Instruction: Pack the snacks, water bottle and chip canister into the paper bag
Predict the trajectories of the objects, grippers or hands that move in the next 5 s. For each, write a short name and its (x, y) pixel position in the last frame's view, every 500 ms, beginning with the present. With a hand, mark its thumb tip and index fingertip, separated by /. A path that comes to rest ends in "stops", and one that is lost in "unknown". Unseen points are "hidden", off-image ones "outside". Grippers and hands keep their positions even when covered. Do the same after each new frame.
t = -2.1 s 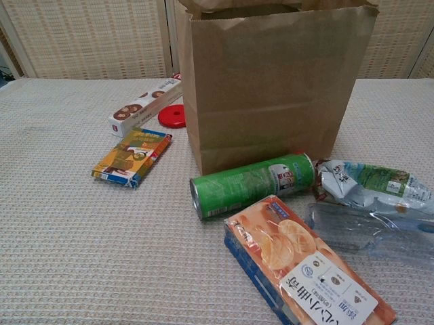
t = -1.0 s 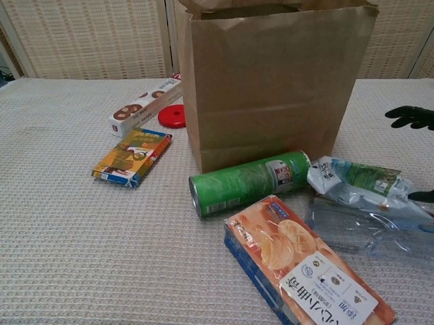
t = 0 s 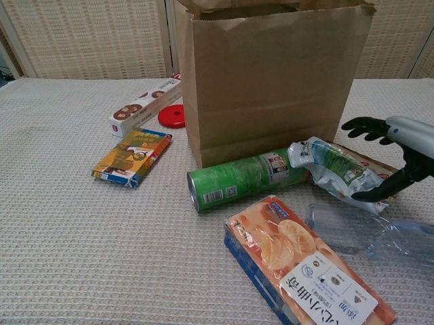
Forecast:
white and green snack bag: (337, 173) (337, 160) (347, 86) (359, 3) hidden (285, 7) hidden hidden hidden hidden hidden
clear plastic water bottle: (378, 234) (378, 234) (378, 234) (378, 234) (378, 234) (378, 234) (378, 234) (378, 234) (378, 234) (383, 238) (388, 183)
green chip canister: (248, 179) (249, 183) (252, 188) stops
five-fingered robot hand: (351, 196)/(342, 127) (340, 187)/(339, 137) (345, 99)/(350, 74) (353, 0)/(354, 0) outside (300, 3)/(288, 0) outside outside (420, 255)/(361, 172) (392, 261)/(356, 212) (393, 206)/(372, 167)

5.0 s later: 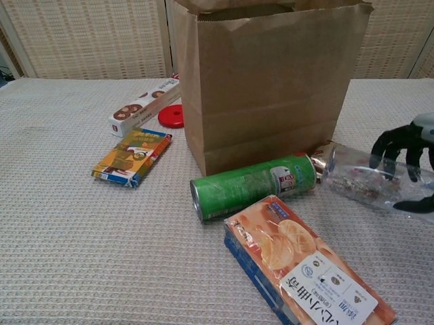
clear plastic water bottle: (388, 183) (401, 11) hidden (336, 1) (304, 2) (283, 7) hidden hidden hidden hidden hidden
five-fingered robot hand: (393, 206)/(372, 167) outside outside outside outside (250, 1)/(234, 0) outside (427, 101)/(417, 53) (421, 179)/(408, 111) (397, 197)/(386, 133) (379, 195)/(372, 132)

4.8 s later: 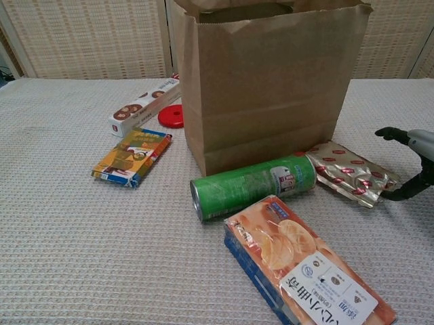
gold foil packet with red logos: (351, 173) (351, 173) (348, 170) (351, 166) (355, 128) hidden (298, 1) (271, 3) hidden hidden hidden
five-fingered robot hand: (380, 194)/(375, 133) (376, 195)/(367, 129) (350, 200)/(347, 141) (358, 186)/(355, 153) (365, 143)/(359, 112) outside (298, 0)/(288, 0) (286, 14)/(272, 0) (290, 24)/(261, 0) outside (406, 151)/(316, 68)

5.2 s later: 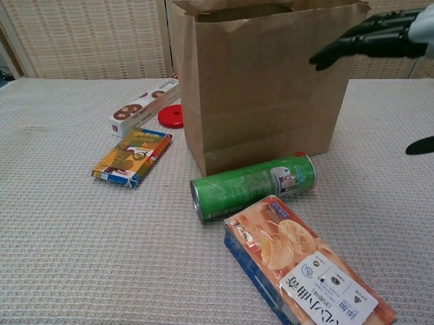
orange and blue cookie box: (305, 274) (305, 274) (305, 274) (305, 274) (295, 265) (261, 215) (186, 42) (229, 2) (259, 1) (273, 1) (277, 2)
five-fingered robot hand: (406, 151)/(316, 68) (350, 244)/(237, 223) (345, 242)/(237, 242) (340, 256)/(240, 270) (328, 255)/(232, 267) (308, 210)/(206, 199) (256, 46)/(139, 0) outside outside outside outside

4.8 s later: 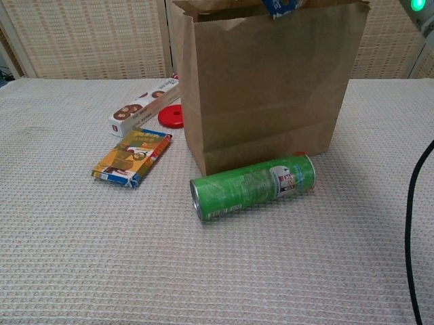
orange and blue cookie box: (279, 1) (273, 3) (271, 5) hidden hidden hidden hidden hidden hidden hidden hidden
green chip canister: (252, 188) (252, 188) (252, 188) (252, 188) (252, 188) (252, 188) (252, 188) (252, 188) (257, 185) (277, 38) hidden
five-fingered robot hand: outside outside (312, 2)/(241, 0) outside (311, 21)/(268, 0) (349, 117)/(294, 58) (335, 211)/(284, 138) (277, 223)/(229, 159) (259, 208)/(233, 165) (252, 41)/(234, 33) outside

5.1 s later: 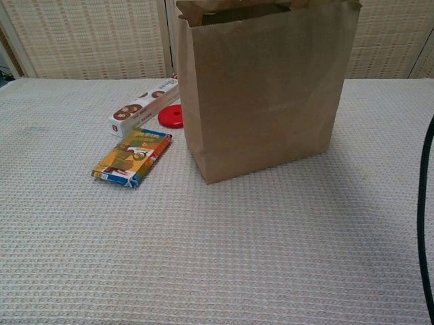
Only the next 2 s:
green chip canister: hidden (283, 2) (260, 12) (237, 44) (237, 46)
five-fingered robot hand: outside (284, 7)/(257, 0) (289, 10)/(254, 0) (321, 1)/(285, 0) outside

